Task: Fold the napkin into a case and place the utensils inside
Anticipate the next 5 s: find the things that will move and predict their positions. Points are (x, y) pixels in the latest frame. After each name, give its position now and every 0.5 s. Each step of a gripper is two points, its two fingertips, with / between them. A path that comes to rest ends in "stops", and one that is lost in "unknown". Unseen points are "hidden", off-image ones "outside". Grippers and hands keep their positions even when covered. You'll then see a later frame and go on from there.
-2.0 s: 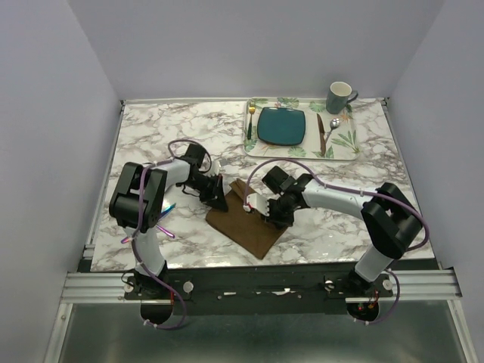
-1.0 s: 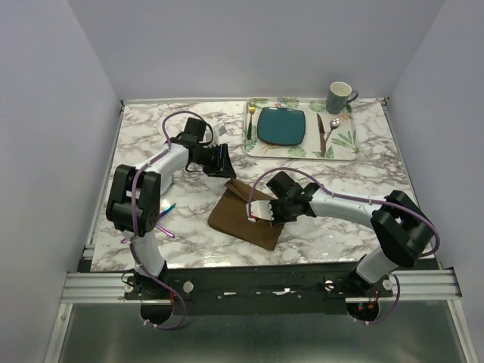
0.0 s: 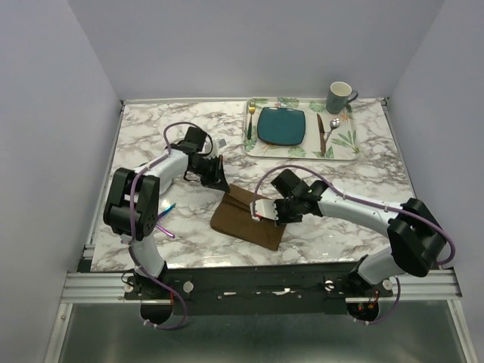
robot's left gripper: (229, 190)/(229, 190) (229, 203)/(229, 203) (229, 193)/(229, 193) (231, 186)/(231, 186) (229, 192)/(229, 192) (221, 194)/(225, 193) (245, 182)/(248, 182) (244, 197)/(245, 196) stops
robot's right gripper: (285, 218)/(285, 218) (284, 223)/(284, 223) (285, 217)/(285, 217) (283, 213)/(283, 213) (284, 212)/(284, 212) (284, 207)/(284, 207) (284, 206)/(284, 206) (292, 214)/(289, 199) (281, 194)/(285, 188) (280, 197)/(287, 195) (283, 200)/(287, 200)

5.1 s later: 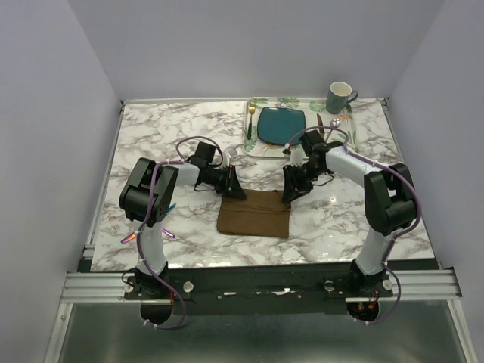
robot's left gripper: (244, 197)/(245, 196) (244, 197)/(245, 196) (244, 197)/(245, 196) (244, 196)/(245, 196) (242, 190)/(245, 190) (255, 216)/(255, 216) (259, 214)/(259, 214) (262, 197)/(265, 197) (277, 181)/(277, 180) (282, 186)/(282, 186) (280, 191)/(280, 191)
robot's right gripper: (283, 201)/(288, 201) (286, 200)/(290, 200) (285, 200)/(287, 201) (286, 211)/(286, 211) (284, 205)/(284, 205) (283, 201)/(283, 201) (286, 206)/(286, 206) (287, 207)/(287, 207) (287, 207)/(287, 207) (287, 207)/(287, 207) (286, 201)/(292, 201)

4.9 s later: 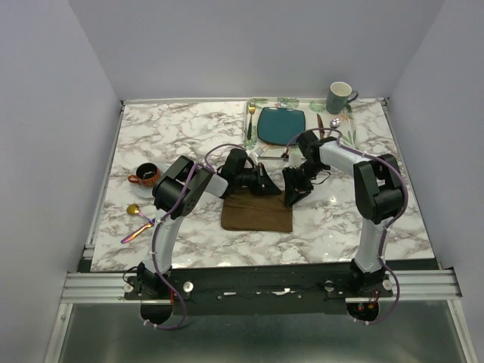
robot's left gripper: (280, 191)/(280, 191) (280, 192)/(280, 191) (276, 189)/(280, 187) (256, 199)/(258, 199) (247, 213)/(247, 213) (246, 211)/(246, 211) (245, 210)/(245, 210) (256, 178)/(257, 178) (254, 187)/(254, 187) (254, 194)/(255, 194) (244, 216)/(244, 216)
robot's right gripper: (286, 204)/(291, 204) (278, 191)/(282, 192) (283, 204)/(285, 204) (284, 202)/(288, 203) (282, 207)/(288, 204) (286, 211)/(289, 205) (289, 208)/(290, 205) stops

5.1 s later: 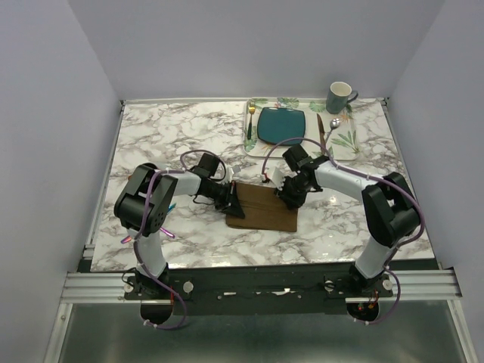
robot's left gripper: (244, 215)/(244, 215) (244, 215)/(244, 215) (254, 184)/(255, 184) (255, 192)/(255, 192) (255, 192)/(255, 192) (254, 192)/(254, 192) (281, 183)/(281, 183) (277, 194)/(280, 193) (254, 188)/(258, 185) (247, 186)/(253, 193) (250, 220)/(250, 233)
robot's right gripper: (290, 207)/(291, 205) (293, 208)/(293, 206) (292, 208)/(293, 205) (290, 208)/(292, 203) (282, 185)/(285, 183) (292, 209)/(293, 208) stops

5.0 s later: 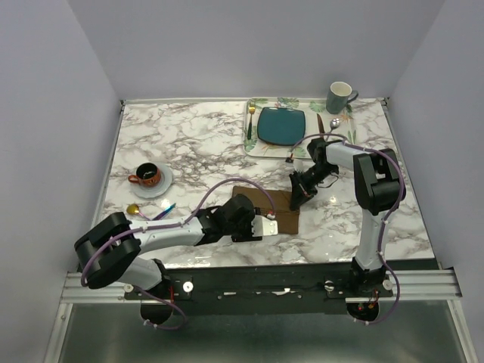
brown cloth napkin: (265, 210) (265, 210) (265, 213) (265, 216) (266, 210) (264, 217) (260, 226) stops
robot's left gripper: (250, 220)/(250, 233) (254, 225)/(253, 234) (254, 236)/(254, 236) (258, 229)/(258, 229) (259, 208)/(259, 208) (257, 214)/(257, 214) (255, 225)/(255, 225) (253, 222)/(253, 222) stops
robot's right gripper: (291, 209)/(292, 208) (292, 208)/(293, 208) (292, 213)/(293, 213) (293, 216)/(293, 216) (293, 214)/(294, 214) (292, 215)/(293, 215) (286, 229)/(287, 229) (287, 228)/(288, 227) (289, 199)/(294, 194) (281, 218)/(280, 202) (275, 220)/(273, 211)

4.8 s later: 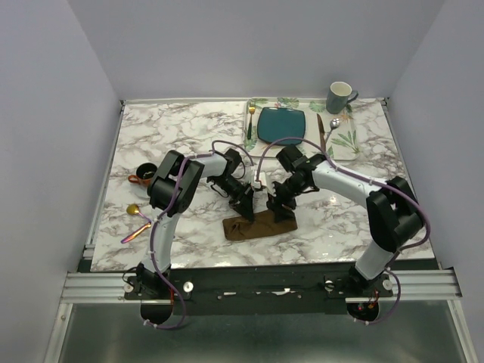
robot's left gripper: (253, 221)/(253, 221) (253, 219)/(253, 219) (252, 218)/(252, 218) (244, 210)/(246, 209) (221, 190)/(225, 191) (238, 205)/(239, 212) (254, 221)/(253, 230) (262, 218)/(262, 229) (263, 224)/(263, 224) stops
robot's right gripper: (275, 221)/(273, 207) (274, 223)/(273, 215) (272, 216)/(272, 216) (270, 216)/(270, 216) (271, 223)/(271, 223) (267, 228)/(267, 228) (266, 225)/(266, 225) (267, 225)/(267, 225) (268, 224)/(268, 223) (276, 220)/(279, 217) (278, 222)/(279, 221)

